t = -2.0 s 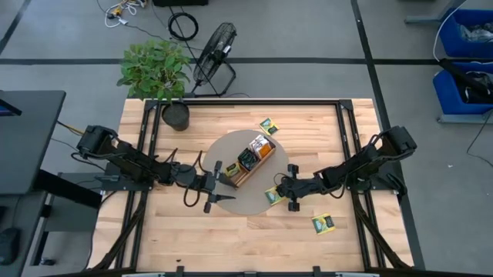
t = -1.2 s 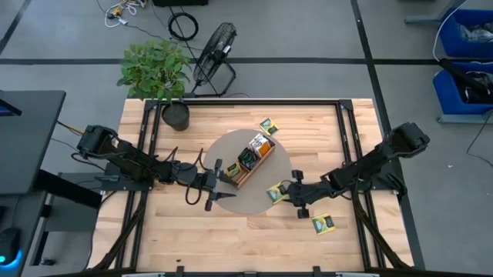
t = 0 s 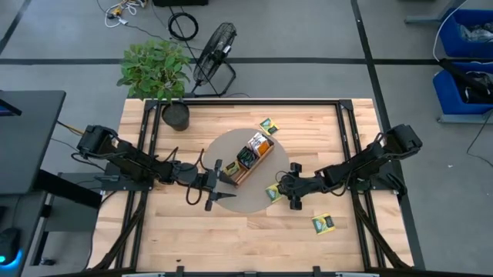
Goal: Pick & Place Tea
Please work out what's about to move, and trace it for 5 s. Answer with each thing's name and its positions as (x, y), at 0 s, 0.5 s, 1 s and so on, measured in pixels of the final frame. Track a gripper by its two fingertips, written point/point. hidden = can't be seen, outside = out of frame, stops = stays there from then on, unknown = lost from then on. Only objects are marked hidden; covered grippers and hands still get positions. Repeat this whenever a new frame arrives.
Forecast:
yellow-green tea packet: (277, 192) (277, 193) (277, 194) (277, 194) (277, 194) (275, 193) (271, 194) (264, 199) (256, 204) (251, 205) (248, 204)
robot's left gripper: (238, 185)/(236, 196) (238, 185)/(236, 196) (238, 186)/(236, 196) (238, 185)/(236, 196) (238, 186)/(236, 196) (239, 184)/(237, 194) (239, 181)/(239, 189) (240, 181)/(239, 189) (248, 189)/(246, 197) stops
robot's right gripper: (281, 192)/(281, 182) (282, 189)/(282, 189) (283, 205)/(283, 203) (290, 202)/(286, 192) (288, 198)/(286, 192) (287, 191)/(287, 190) (280, 190)/(280, 190) (270, 201)/(270, 201) (264, 205)/(264, 205) (259, 204)/(259, 204) (256, 200)/(256, 200)

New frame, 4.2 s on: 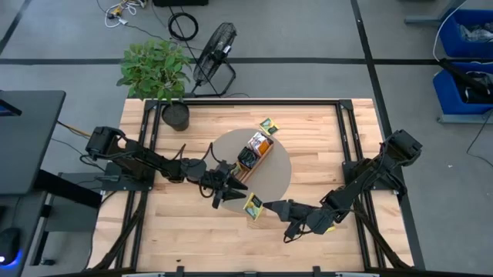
yellow-green tea packet: (253, 206) (250, 205) (246, 203) (247, 192) (246, 183) (242, 175) (239, 169) stops
robot's left gripper: (248, 189)/(246, 197) (247, 190)/(245, 197) (246, 193)/(246, 197) (247, 190)/(247, 191) (238, 170)/(238, 170) (232, 158)/(232, 158) (235, 163)/(235, 163) (233, 164)/(233, 164) (232, 166)/(234, 168) (232, 165)/(237, 170) (238, 165)/(241, 170)
robot's right gripper: (264, 205)/(264, 205) (257, 202)/(257, 202) (255, 198)/(255, 198) (260, 202)/(259, 199) (282, 205)/(279, 197) (286, 190)/(286, 182) (286, 186)/(286, 178) stops

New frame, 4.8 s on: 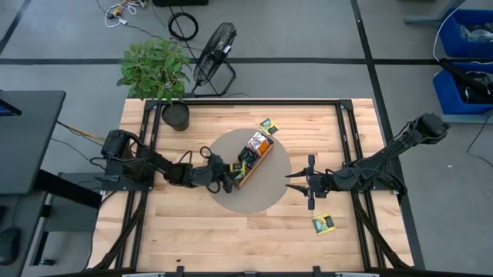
robot's right gripper: (285, 185)/(285, 177) (285, 184)/(285, 176) (285, 184)/(285, 176) (286, 184)/(286, 176) (285, 184)/(286, 176) (286, 186)/(286, 178) (296, 205)/(295, 198) (318, 220)/(319, 214) (325, 220)/(327, 215) stops

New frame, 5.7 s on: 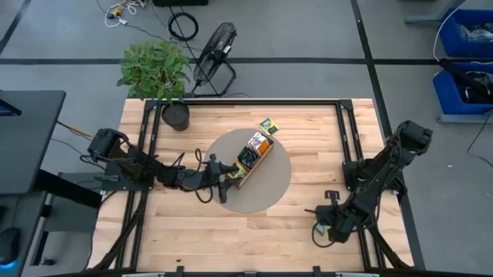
yellow-green tea packet: (323, 228) (301, 215) hidden hidden hidden hidden hidden (265, 181) (248, 173) (237, 164) (237, 167)
robot's left gripper: (239, 168)/(242, 177) (249, 175)/(251, 184) (250, 177)/(251, 185) (262, 176)/(264, 185) (274, 180)/(276, 189) (275, 181)/(276, 190) (274, 185)/(274, 187) (267, 188)/(267, 188) (246, 170)/(246, 171) (234, 164)/(234, 164) (236, 171)/(236, 171)
robot's right gripper: (323, 220)/(323, 219) (304, 210)/(304, 209) (294, 198)/(294, 198) (288, 195)/(288, 195) (283, 188)/(283, 188) (277, 189)/(277, 189) (276, 188)/(276, 188) (278, 199)/(276, 190) (278, 201)/(276, 193) (279, 201)/(277, 195) (271, 200)/(270, 195)

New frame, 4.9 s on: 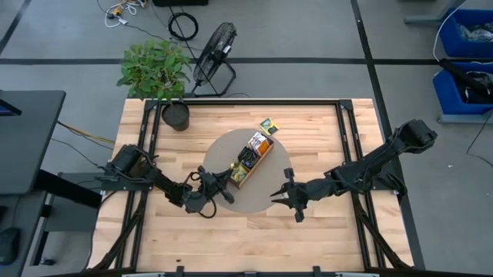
yellow-green tea packet: (233, 165) (250, 176) (258, 183) (261, 185) (263, 182) (264, 180) (265, 183) (266, 188) (266, 190) (265, 188) (264, 186)
robot's left gripper: (232, 169)/(232, 169) (247, 179)/(247, 179) (254, 185)/(254, 185) (257, 185)/(257, 185) (258, 184)/(258, 185) (259, 182)/(259, 182) (260, 183)/(260, 184) (261, 182)/(262, 190) (260, 181)/(260, 194) (261, 180)/(262, 192) (263, 181)/(263, 185)
robot's right gripper: (271, 201)/(270, 196) (274, 195)/(273, 191) (272, 190)/(272, 187) (272, 190)/(271, 187) (272, 192)/(270, 182) (267, 191)/(265, 179) (266, 187)/(266, 187) (270, 189)/(270, 189) stops

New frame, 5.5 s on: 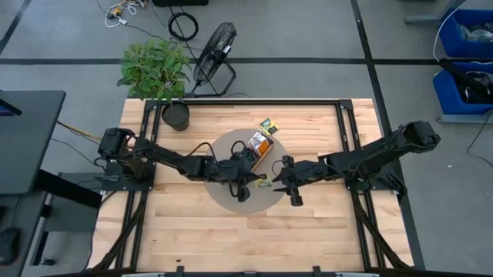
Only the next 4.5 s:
yellow-green tea packet: (263, 183) (253, 178) (244, 173) (238, 170) stops
robot's left gripper: (259, 177)/(259, 177) (246, 168)/(246, 168) (237, 167)/(237, 167) (234, 168)/(234, 168) (235, 170)/(235, 170) (236, 172)/(237, 173) (230, 170)/(237, 178) (236, 163)/(243, 174) (248, 188)/(247, 202) (235, 179)/(234, 192)
robot's right gripper: (273, 191)/(272, 183) (274, 187)/(273, 176) (275, 187)/(274, 178) (276, 186)/(275, 178) (275, 186)/(275, 178) (275, 186)/(275, 178) (276, 186)/(275, 178) (273, 186)/(271, 177) (284, 186)/(281, 176) (287, 152)/(289, 144)

